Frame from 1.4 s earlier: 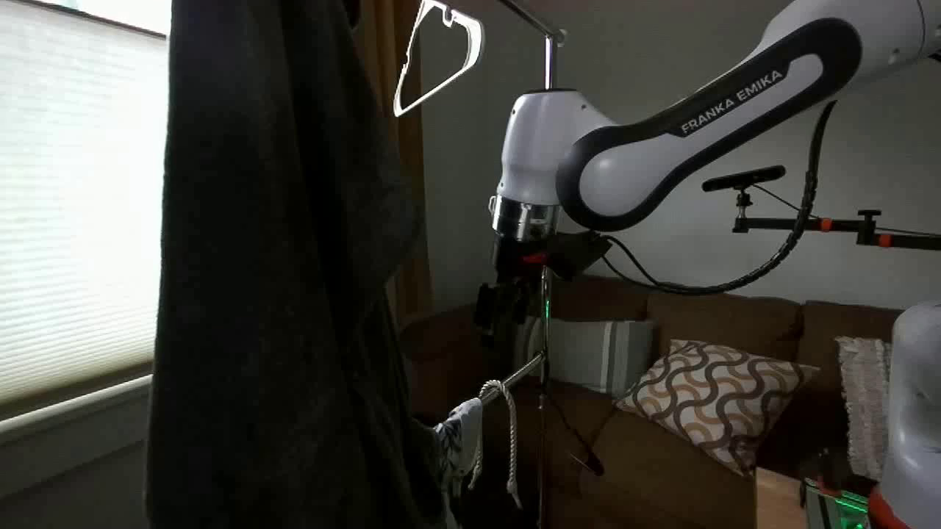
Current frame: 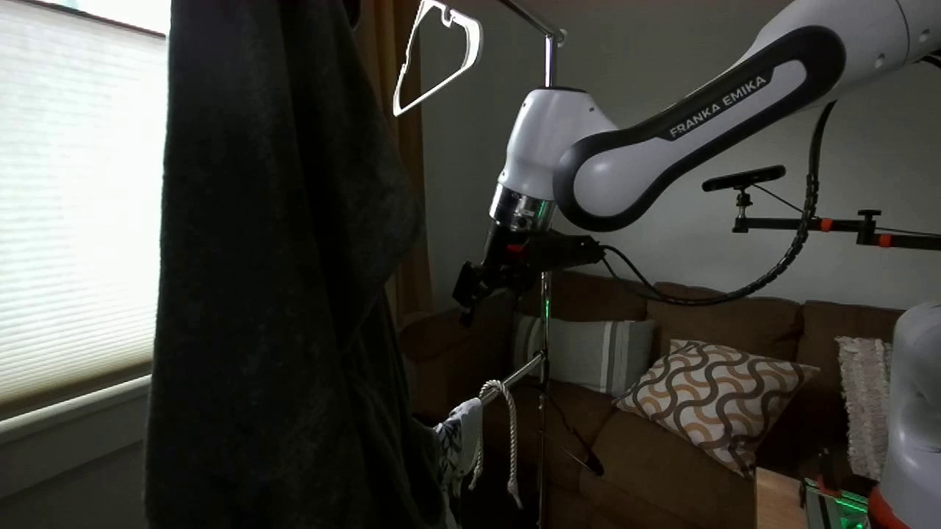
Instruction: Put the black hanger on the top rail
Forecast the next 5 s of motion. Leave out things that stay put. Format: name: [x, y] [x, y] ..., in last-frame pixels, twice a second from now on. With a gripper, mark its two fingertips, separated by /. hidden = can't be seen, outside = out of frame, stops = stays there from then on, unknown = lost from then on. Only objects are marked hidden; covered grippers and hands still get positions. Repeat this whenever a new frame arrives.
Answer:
gripper: [505, 312]/[467, 324] [500, 326]/[458, 333] [500, 326]/[458, 333] [500, 327]/[458, 333] [500, 327]/[458, 333] [522, 334]/[482, 342] [558, 370]/[524, 386] [602, 399]/[570, 420] [601, 405]/[569, 426] [633, 438]/[604, 457] [618, 444]/[591, 459]

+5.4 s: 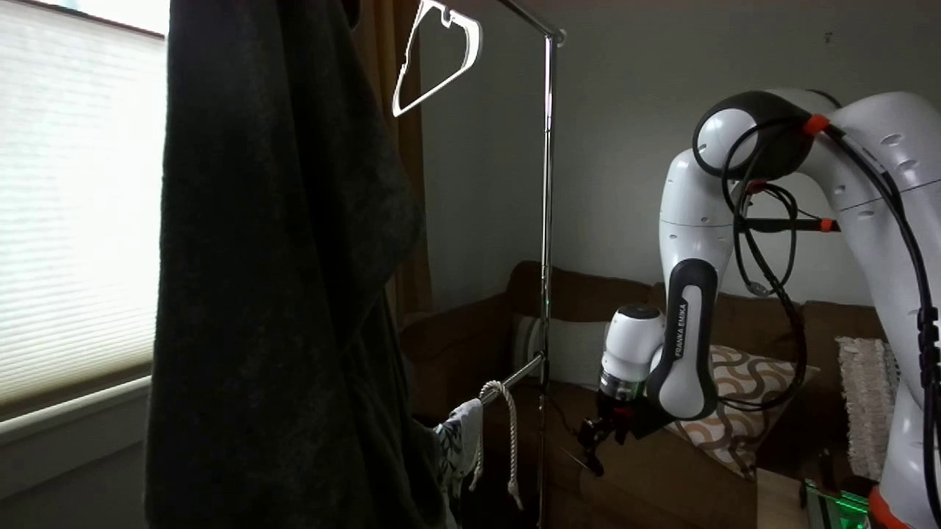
black hanger: [559, 422] [559, 422] [558, 422] [555, 418] [556, 410] [565, 413] [591, 413] [647, 385] [644, 335] [619, 301] [591, 267]
gripper: [616, 442]/[589, 457] [619, 449]/[591, 465] [605, 472]/[590, 480] [589, 471]/[586, 472] [590, 449]/[587, 451] [604, 457]/[602, 459] [648, 453]/[647, 455] [734, 415]/[733, 417] [713, 373]/[711, 374] [668, 321]/[666, 322] [651, 316]/[650, 317]

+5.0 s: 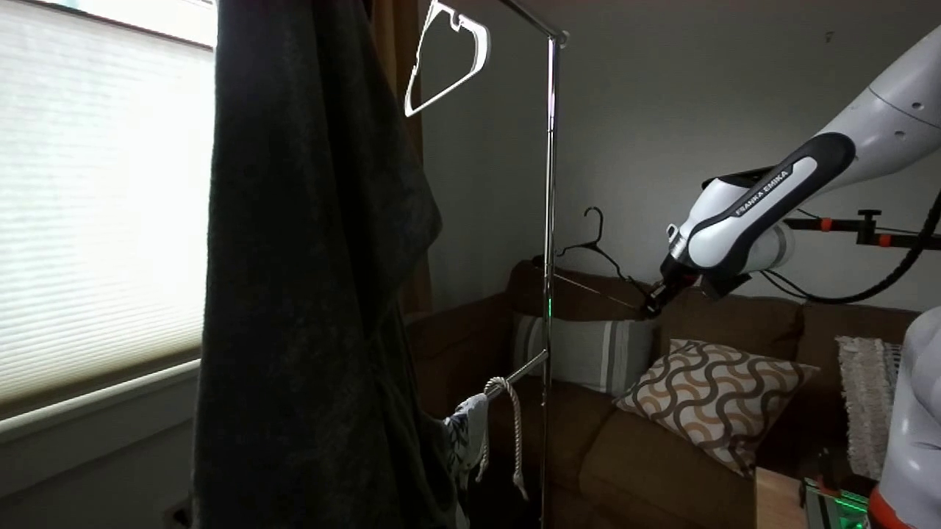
black hanger: [591, 267] [575, 208] [575, 181] [566, 125] [556, 87] [546, 81] [539, 85] [538, 93] [543, 99] [551, 101] [560, 101]
gripper: [651, 316]/[650, 317] [636, 251]/[635, 252] [633, 230]/[632, 231] [623, 172]/[622, 173] [599, 155]/[598, 156] [595, 151]/[594, 151] [588, 150]/[586, 150] [586, 157]/[585, 157] [602, 155]/[592, 157] [645, 144]/[630, 146] [677, 161]/[667, 161]

